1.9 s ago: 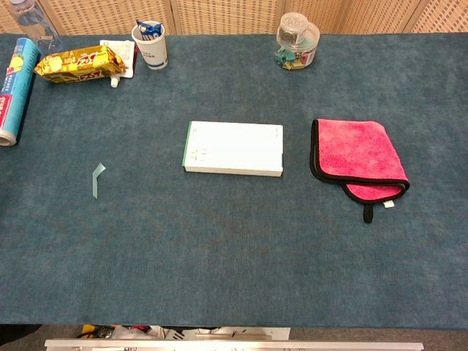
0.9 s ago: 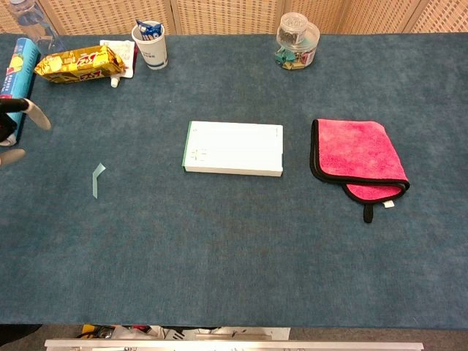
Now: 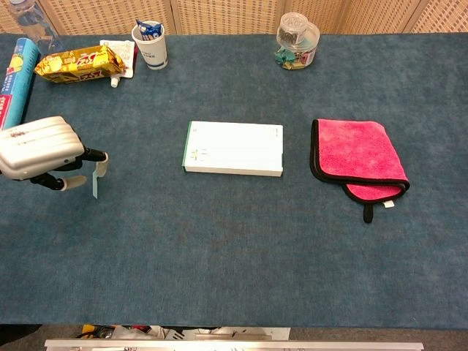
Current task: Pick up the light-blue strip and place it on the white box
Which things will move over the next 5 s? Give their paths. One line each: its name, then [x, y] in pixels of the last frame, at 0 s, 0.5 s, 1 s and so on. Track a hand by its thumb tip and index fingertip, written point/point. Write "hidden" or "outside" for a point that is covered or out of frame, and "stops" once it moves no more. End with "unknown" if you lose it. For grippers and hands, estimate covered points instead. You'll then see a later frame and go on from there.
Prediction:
light-blue strip: [97, 180] [97, 180] [97, 180] [97, 180] [97, 180] [97, 180] [97, 180] [97, 181] [101, 177] [128, 168] [165, 159]
left robot hand: [85, 179]/[100, 175] [97, 188]/[113, 184] [93, 187]/[110, 183] [88, 189]/[104, 184] [85, 190]/[102, 186] [83, 194]/[99, 189] [88, 193]/[98, 193] [93, 192]/[98, 195] [98, 188]/[103, 191] [125, 177]/[130, 180] [162, 167]/[167, 172]

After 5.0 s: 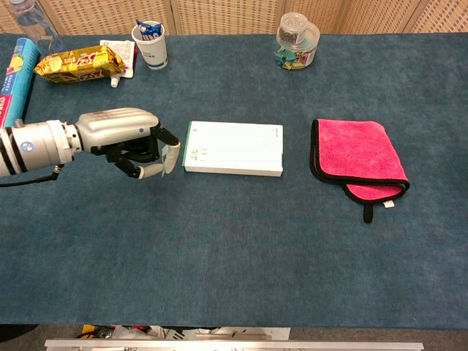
light-blue strip: [165, 159] [214, 160] [230, 146] stops
left robot hand: [162, 167]/[167, 172] [213, 167]/[217, 170] [228, 154]/[233, 157] [223, 150]/[234, 149] [216, 143]/[232, 140] [213, 138]/[230, 134] [217, 140]/[234, 135] [218, 140]/[233, 136] [215, 135]/[228, 133] [214, 130]/[227, 128] [215, 140]/[225, 138]

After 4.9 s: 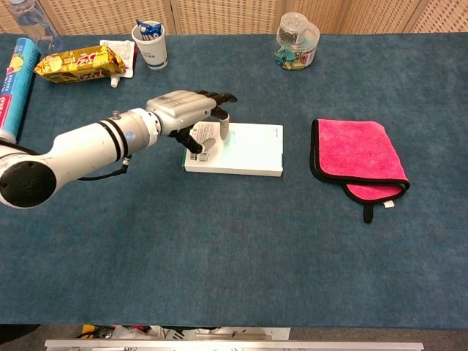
left robot hand: [214, 140]/[224, 138] [219, 139]/[230, 137] [217, 138]/[227, 136] [218, 133]/[228, 131] [193, 114]/[210, 100] [123, 87]/[144, 57] [49, 79]/[67, 40] [10, 85]/[25, 44] [9, 93]/[24, 51] stops
right robot hand: outside outside outside outside outside [389, 96]/[355, 73] [347, 99]/[314, 87] [289, 112]/[259, 111] [259, 128]/[235, 129] [251, 129]/[229, 132] [249, 128]/[227, 130]

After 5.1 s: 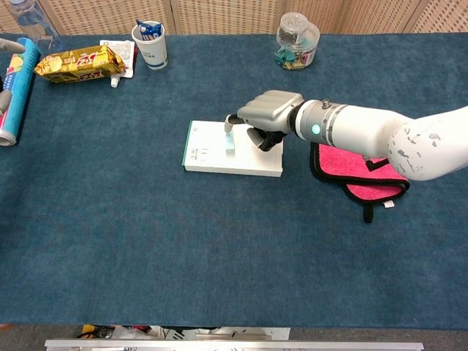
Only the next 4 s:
left robot hand: [10, 92]/[23, 49] [10, 93]/[25, 51] [10, 94]/[25, 52] [11, 96]/[26, 54] [12, 95]/[27, 54] [10, 96]/[24, 54] [8, 95]/[22, 53] [2, 90]/[13, 49] outside
right robot hand: [249, 130]/[227, 132] [254, 127]/[232, 128] [255, 129]/[234, 131] [258, 128]/[236, 130] [258, 129]/[236, 131] [257, 132]/[235, 135] [255, 131]/[233, 132] [271, 106]/[246, 104] [400, 81]/[389, 31]

